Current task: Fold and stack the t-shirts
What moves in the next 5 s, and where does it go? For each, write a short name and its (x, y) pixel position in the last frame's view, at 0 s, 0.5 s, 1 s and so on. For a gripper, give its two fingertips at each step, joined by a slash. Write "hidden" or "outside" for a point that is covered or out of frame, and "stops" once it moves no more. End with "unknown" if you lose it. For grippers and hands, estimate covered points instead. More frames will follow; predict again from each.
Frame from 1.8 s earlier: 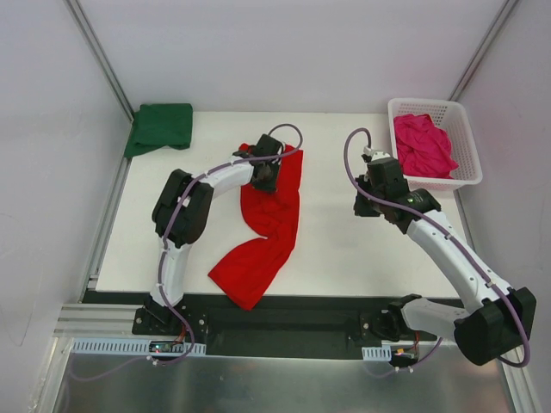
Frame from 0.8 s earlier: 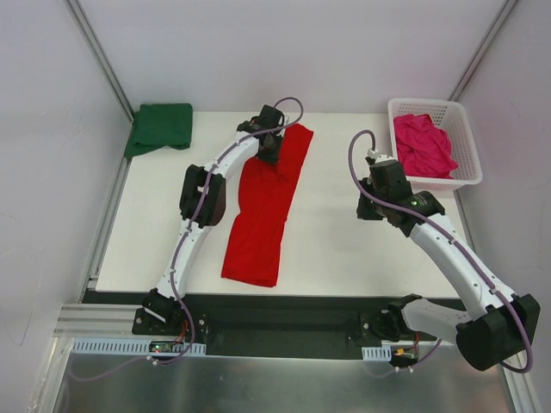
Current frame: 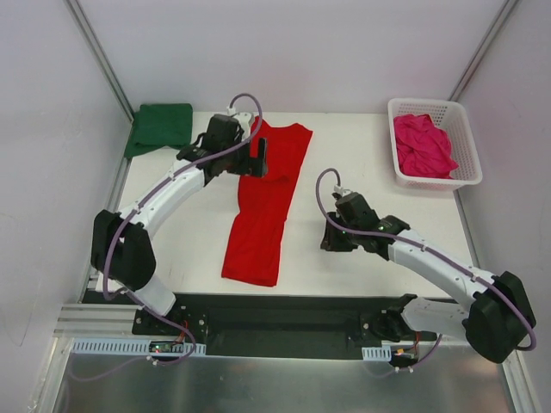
robot's left gripper: (239, 165)/(267, 169) (222, 209)/(250, 211) (219, 208)/(248, 210) (219, 209)/(247, 211) (219, 210)/(247, 211) (219, 211)/(247, 212) (246, 203)/(249, 204) (280, 182)/(280, 182) (288, 176)/(288, 176) (287, 179)/(288, 179) (287, 181)/(287, 181)
robot's right gripper: (322, 246)/(327, 246) (287, 272)/(296, 272) (272, 277)/(280, 278) (270, 277)/(270, 277) (286, 281)/(286, 281) (295, 284)/(305, 284) (295, 269)/(306, 269) (294, 276)/(305, 276) (288, 277)/(298, 277) (280, 284)/(289, 282) (286, 284)/(286, 284)

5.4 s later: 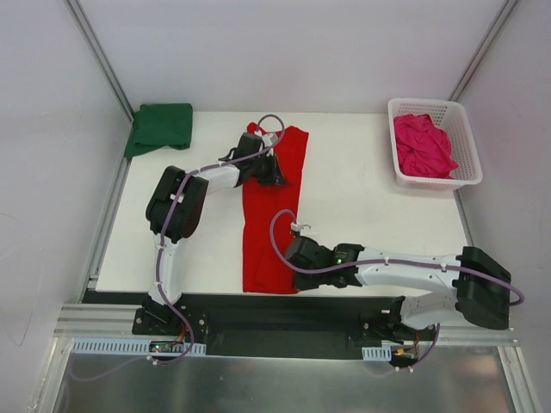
robot's left gripper: (286, 183)/(287, 183) (287, 181)/(287, 181) (287, 182)/(287, 182) (285, 182)/(285, 182) (284, 182)/(284, 181) (284, 182)/(284, 181) (283, 181)/(283, 181) (283, 181)/(283, 181) (283, 181)/(283, 181) (271, 171)/(292, 171) (247, 190)/(270, 192)
robot's right gripper: (293, 285)/(293, 285) (303, 286)/(303, 286) (298, 284)/(304, 283) (286, 287)/(292, 285) (286, 289)/(292, 288) (289, 290)/(295, 288) (291, 289)/(291, 289) (296, 286)/(296, 286) (299, 286)/(305, 285) (305, 273)/(316, 271) (319, 257)/(329, 257)

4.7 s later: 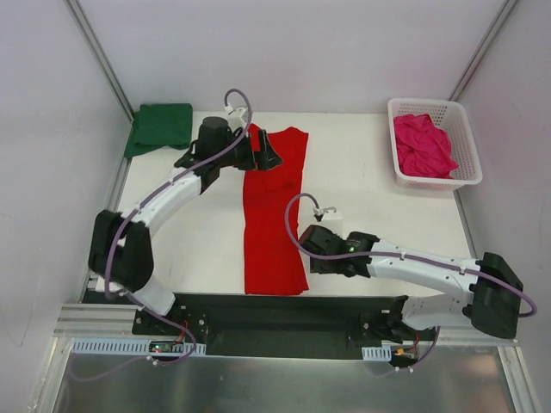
robot's left gripper: (260, 160)/(282, 161) (243, 209)/(265, 208) (245, 233)/(268, 233) (266, 242)/(267, 242) (292, 249)/(292, 249) (297, 265)/(297, 265) (297, 274)/(297, 274) (300, 273)/(300, 273) (292, 278)/(292, 278) (289, 277)/(290, 277) (274, 268)/(292, 275)
robot's right gripper: (314, 263)/(325, 263) (311, 248)/(320, 249) (308, 260)/(317, 261) (302, 231)/(302, 231) (299, 217)/(299, 217) (290, 229)/(290, 229) (285, 238)/(285, 238) (281, 228)/(281, 228) (287, 225)/(287, 225) (292, 216)/(293, 216) (305, 230)/(318, 230)

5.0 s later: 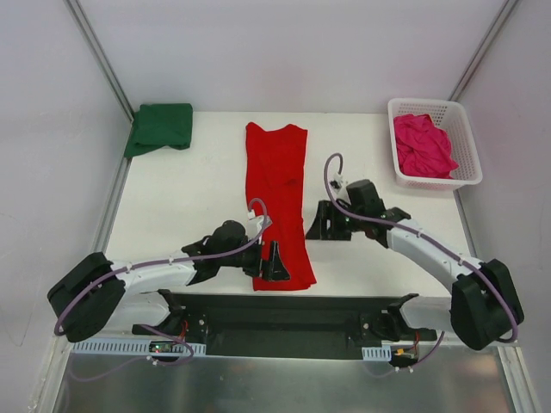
robot's left gripper: (272, 270)/(290, 276) (249, 279)/(269, 283) (256, 276)/(275, 279) (253, 279)/(272, 282) (256, 281)/(268, 283) (259, 285)/(262, 285) (259, 285)/(262, 285) (259, 285)/(262, 285) (259, 285)/(261, 285) (259, 280)/(260, 280) (260, 267)/(260, 267)
robot's right gripper: (306, 236)/(321, 237) (315, 273)/(333, 276) (297, 278)/(315, 278) (292, 279)/(309, 280) (294, 281)/(309, 282) (301, 287)/(307, 287) (297, 283)/(310, 283) (301, 277)/(310, 278) (306, 279)/(306, 279) (307, 273)/(307, 273) (311, 268)/(311, 268)

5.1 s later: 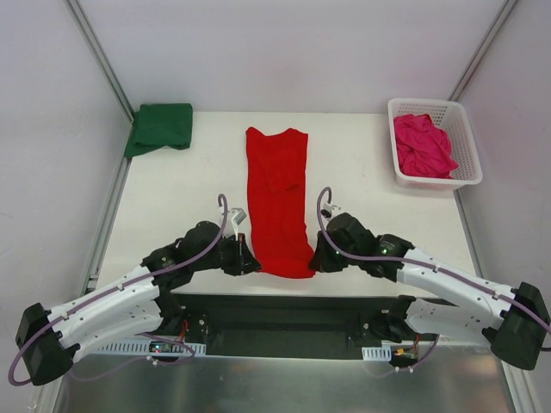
red t-shirt: (278, 203) (278, 194) (277, 183) stops
robot's left gripper: (260, 265)/(260, 265) (262, 251)/(263, 251) (253, 212)/(253, 212) (256, 198)/(256, 198) (258, 187)/(259, 187) (248, 189)/(270, 189) (257, 169)/(258, 170) (284, 203)/(284, 203) (290, 199)/(290, 200) (285, 185)/(286, 185) (270, 161)/(271, 161)
robot's right gripper: (311, 265)/(311, 265) (306, 240)/(306, 240) (306, 206)/(306, 206) (304, 189)/(304, 189) (305, 180)/(305, 180) (306, 176)/(315, 178) (321, 175)/(331, 177) (328, 198)/(339, 200) (329, 199)/(340, 201) (330, 200)/(341, 202) (329, 209)/(341, 211)

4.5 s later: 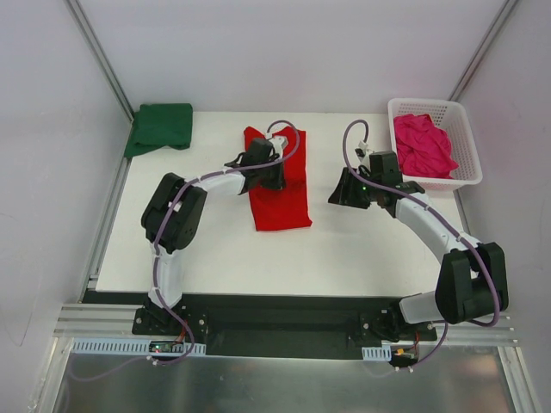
robot's left gripper: (285, 185)/(286, 185) (270, 161)/(271, 161) (268, 199)/(268, 199) (285, 203)/(286, 203) (285, 185)/(286, 185) (281, 172)/(281, 173) (276, 168)/(276, 168) (278, 142)/(278, 142) (287, 192)/(287, 192) (293, 182)/(294, 181) (295, 178)/(295, 178)
robot's right gripper: (330, 200)/(341, 202) (329, 209)/(341, 211) (324, 212)/(336, 214) (326, 212)/(337, 214) (326, 213)/(338, 215) (327, 214)/(339, 216) (327, 215)/(339, 217) (327, 215)/(339, 217) stops

